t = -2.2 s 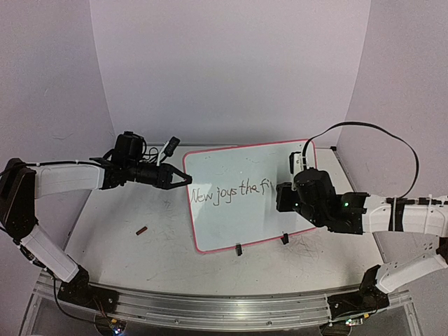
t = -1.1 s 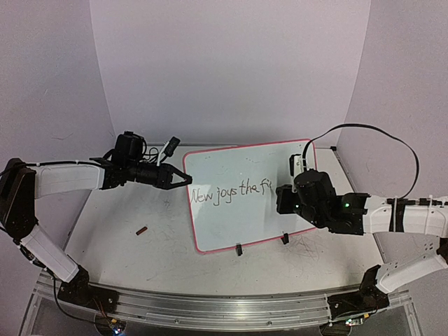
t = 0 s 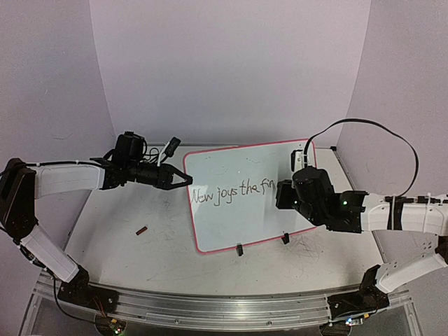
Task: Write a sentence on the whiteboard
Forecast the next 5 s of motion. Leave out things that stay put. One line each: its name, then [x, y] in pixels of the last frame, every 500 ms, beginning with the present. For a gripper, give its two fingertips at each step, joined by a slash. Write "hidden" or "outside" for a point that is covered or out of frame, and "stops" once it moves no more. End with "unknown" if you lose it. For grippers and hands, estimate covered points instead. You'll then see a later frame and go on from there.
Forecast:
white marker: [282, 187] [283, 192] [287, 187] [288, 186] [286, 186] [286, 190] [287, 190] [287, 182] [288, 177] [289, 185] [292, 189]
robot's right gripper: [280, 185]/[282, 185] [281, 191]/[283, 191] [284, 185]/[286, 185] [285, 186]/[287, 186] [284, 184]/[286, 184] [283, 189]/[285, 189] [284, 189]/[286, 189] [284, 180]/[286, 181] [285, 172]/[287, 173] [287, 184]/[288, 184] [287, 188]/[289, 189]

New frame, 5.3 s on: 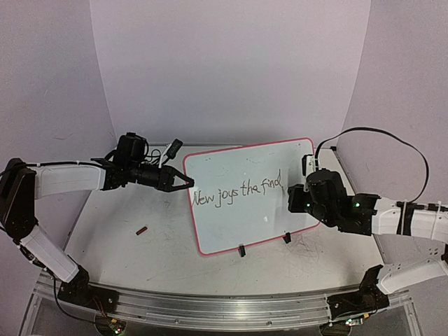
white marker: [293, 191] [294, 191] [299, 183] [303, 178] stops
robot's left gripper: [192, 184]/[193, 184] [193, 184]/[193, 184] [192, 184]/[193, 184] [183, 178]/[189, 179] [137, 175]/[151, 168] [136, 229]/[151, 224] [139, 228]/[151, 228] [142, 233]/[150, 233] [143, 239]/[150, 240] [143, 235]/[147, 236] [136, 208]/[139, 207]
robot's right gripper: [290, 190]/[292, 190] [291, 189]/[293, 189] [291, 188]/[293, 189] [300, 175]/[301, 175] [302, 170]/[304, 170] [300, 173]/[302, 173] [302, 175]/[303, 175] stops

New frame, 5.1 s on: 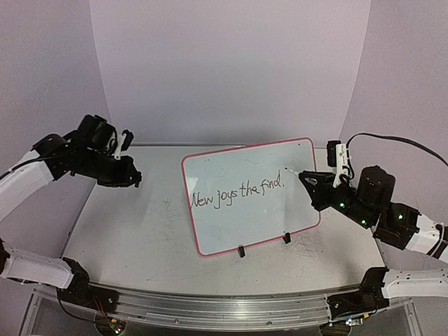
white marker: [303, 177] [263, 193] [225, 211] [221, 223] [220, 229] [219, 228] [219, 229] [219, 230] [219, 231] [217, 235] [215, 239]
dark red marker cap: hidden hidden [193, 228] [195, 233] [195, 238] [195, 239] [195, 239] [195, 239] [195, 239] [193, 245] [191, 252]
robot's left gripper: [138, 181]/[140, 180] [178, 200]/[179, 202] [193, 228]/[193, 231] [195, 238]/[195, 240] [195, 239]/[195, 241] [195, 239]/[195, 241] [195, 239]/[194, 241] [195, 239]/[194, 241] [195, 239]/[194, 241] [193, 243]/[192, 245] [190, 253]/[189, 256]
robot's right gripper: [301, 175]/[302, 175] [251, 198]/[252, 197] [223, 210]/[223, 208] [221, 224]/[221, 222] [218, 230]/[218, 228] [218, 225]/[218, 222] [217, 230]/[217, 227] [219, 230]/[219, 228] [219, 231]/[219, 229] [215, 236]/[215, 234] [212, 243]/[211, 241]

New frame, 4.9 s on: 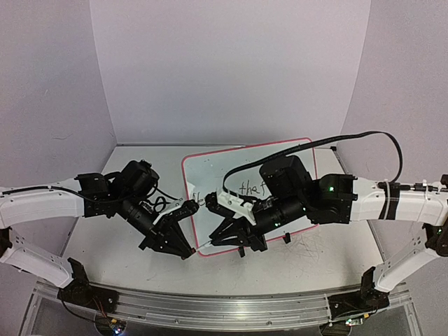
white marker: [215, 239] [214, 240] [214, 239] [217, 232] [220, 229] [220, 230] [218, 232] [213, 229] [222, 217] [228, 205] [211, 202]
dark red marker cap: [191, 252] [189, 252] [189, 252] [191, 247] [192, 245] [192, 245] [192, 245] [187, 240] [183, 231] [176, 216] [161, 187]
robot's left gripper: [191, 252]/[190, 254] [188, 254]/[186, 256] [189, 252]/[188, 254] [191, 247]/[190, 250] [191, 245]/[190, 248] [192, 245]/[190, 248] [192, 245]/[191, 247] [188, 242]/[188, 244] [177, 228]/[177, 232] [180, 202]/[181, 205] [159, 185]/[159, 183]
robot's right gripper: [212, 242]/[212, 240] [211, 244]/[210, 241] [213, 239]/[213, 236] [215, 233]/[215, 231] [217, 227]/[217, 226] [218, 232]/[218, 230] [216, 233]/[215, 231] [210, 233]/[210, 231] [227, 211]/[228, 209] [231, 202]/[232, 200] [210, 201]/[212, 200]

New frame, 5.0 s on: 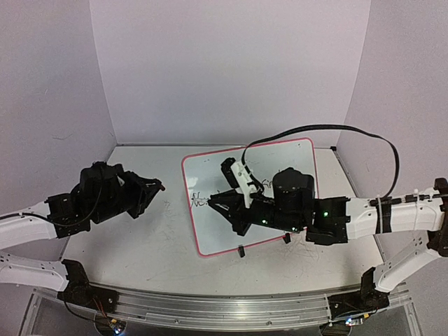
white marker: [211, 202] [184, 194] [176, 195] [173, 194] [176, 197] [175, 198] [170, 195] [161, 191] [149, 188] [149, 204] [158, 233]
dark red marker cap: [161, 187] [155, 192] [155, 192] [155, 191] [155, 193] [155, 192] [154, 189] [149, 186] [137, 182] [137, 198] [146, 228]
robot's left gripper: [159, 185]/[159, 183] [152, 194]/[151, 191] [154, 193]/[153, 190] [154, 192]/[154, 189] [154, 194]/[153, 191] [154, 193]/[153, 190] [154, 192]/[154, 189] [155, 185]/[155, 182] [141, 182]/[140, 179] [145, 211]/[149, 189] [105, 192]/[119, 167]
robot's right gripper: [210, 201]/[212, 200] [180, 191]/[182, 190] [173, 195]/[175, 193] [171, 195]/[172, 194] [174, 198]/[176, 197] [173, 198]/[175, 197] [168, 197]/[170, 196] [159, 188]/[161, 187] [145, 183]/[146, 183] [158, 199]/[159, 198] [155, 230]/[156, 228]

